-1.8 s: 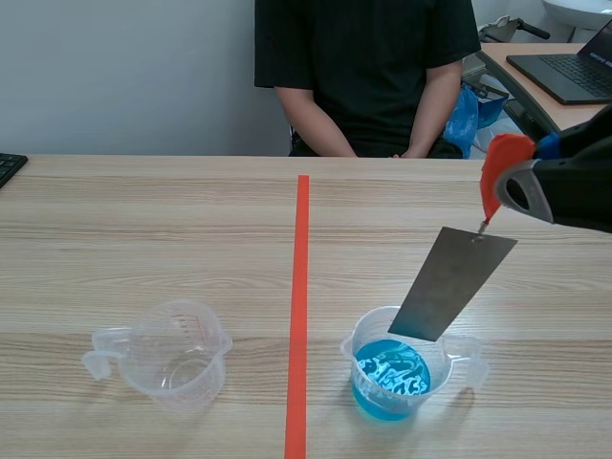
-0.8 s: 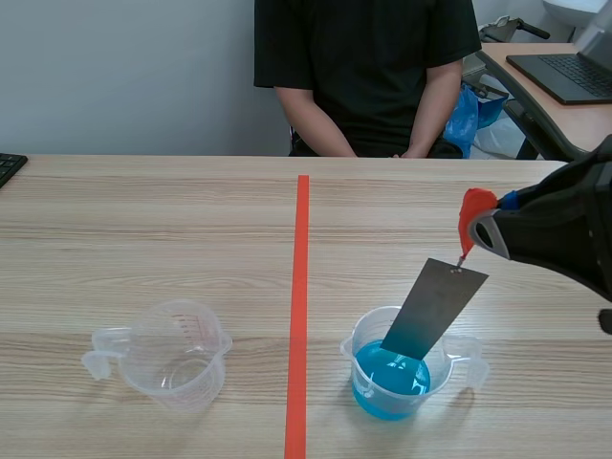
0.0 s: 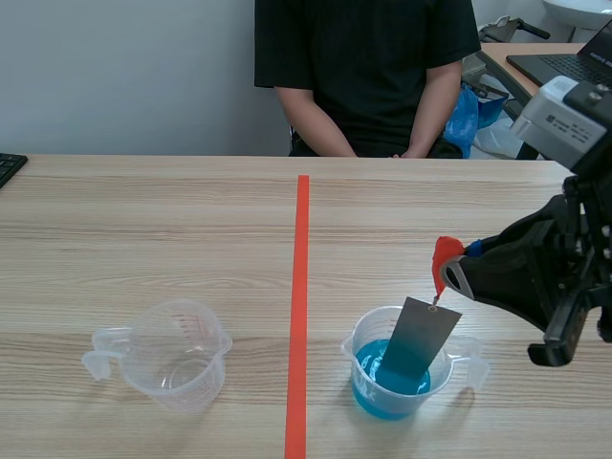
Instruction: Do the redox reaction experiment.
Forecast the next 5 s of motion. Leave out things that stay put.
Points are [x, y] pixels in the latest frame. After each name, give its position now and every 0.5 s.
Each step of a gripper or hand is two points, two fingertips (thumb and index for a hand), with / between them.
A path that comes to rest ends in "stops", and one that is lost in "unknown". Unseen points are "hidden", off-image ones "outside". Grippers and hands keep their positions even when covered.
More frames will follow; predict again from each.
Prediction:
metal plate with red clip: [423, 331] [423, 331] [423, 331] [423, 331] [423, 331] [427, 306] [434, 282] [443, 260] [437, 260] [435, 256] [444, 252]
robot's left gripper: outside outside outside outside outside outside outside outside outside [110, 298]/[110, 298] [265, 307]/[265, 307]
robot's right gripper: [449, 273]/[450, 271] [449, 273]/[450, 271] [449, 273]/[450, 271] [449, 273]/[450, 271] [449, 273]/[450, 271] [453, 245]/[455, 243] [480, 214]/[481, 212] [485, 180]/[486, 177] [483, 186]/[485, 184] [487, 180]/[489, 177] [493, 177]/[495, 175]

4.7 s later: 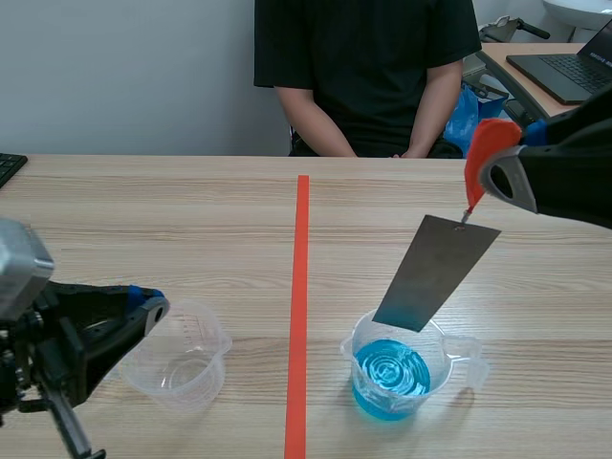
robot's left gripper: [171, 303]/[171, 303] [293, 298]/[293, 298] [332, 319]/[332, 319] [340, 320]/[340, 320] [340, 320]/[340, 320] [336, 320]/[336, 320] [232, 299]/[232, 299] [61, 289]/[61, 289] outside outside outside

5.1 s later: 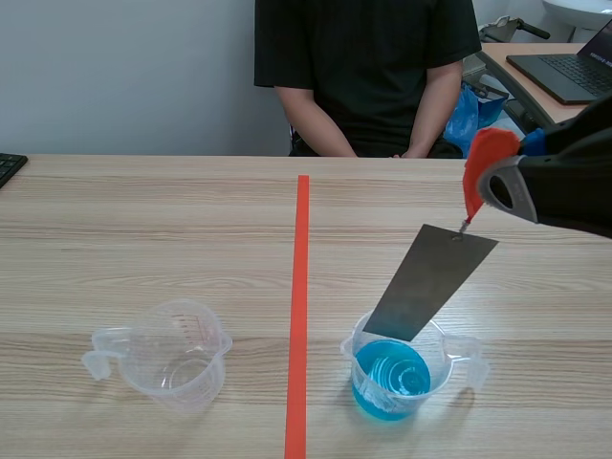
metal plate with red clip: [440, 261] [439, 245] [429, 171] [378, 127] [286, 129] [216, 143] [157, 172] [134, 199] [110, 246] [121, 258] [145, 262]
robot's right gripper: [492, 184]/[493, 182] [490, 162]/[491, 160] [490, 70]/[492, 67] [425, 10]/[427, 7] [312, 9]/[315, 6] [213, 31]/[217, 28] [155, 55]/[159, 52] [113, 91]/[118, 88] [88, 137]/[92, 134] [98, 165]/[102, 162] [119, 180]/[123, 178]

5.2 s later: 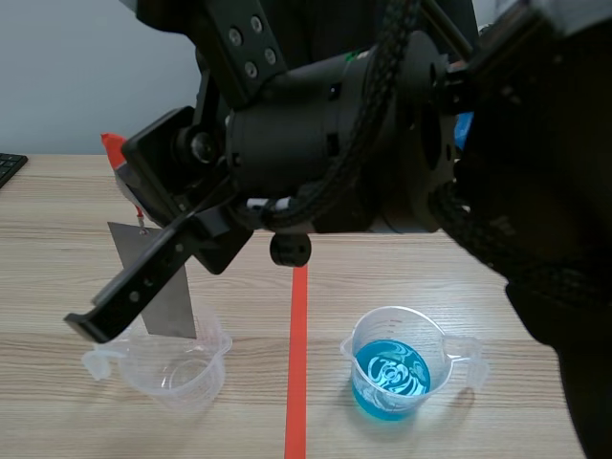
metal plate with red clip: [154, 263] [166, 280] [179, 303] [176, 318] [167, 333] [150, 360] [135, 383] stops
robot's right gripper: [130, 179]/[133, 177] [152, 208]/[155, 206] [164, 240]/[167, 238] [162, 258]/[165, 256] [140, 266]/[148, 260] [134, 271]/[153, 256] [106, 295]/[167, 243] [76, 313]/[181, 224] [97, 324]/[194, 233] [162, 296]/[249, 224] [257, 202]/[356, 133]

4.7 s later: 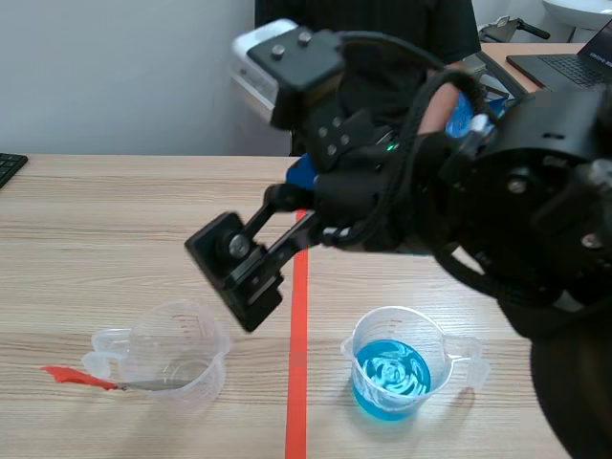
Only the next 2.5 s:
hand on the left: outside outside outside [342, 138]/[338, 157] [164, 165]/[145, 165] [31, 186]/[0, 171]
robot's right gripper: [208, 231]/[295, 168] [284, 235]/[389, 161] [383, 285]/[484, 207] [406, 255]/[512, 185] [410, 263]/[513, 191] unknown

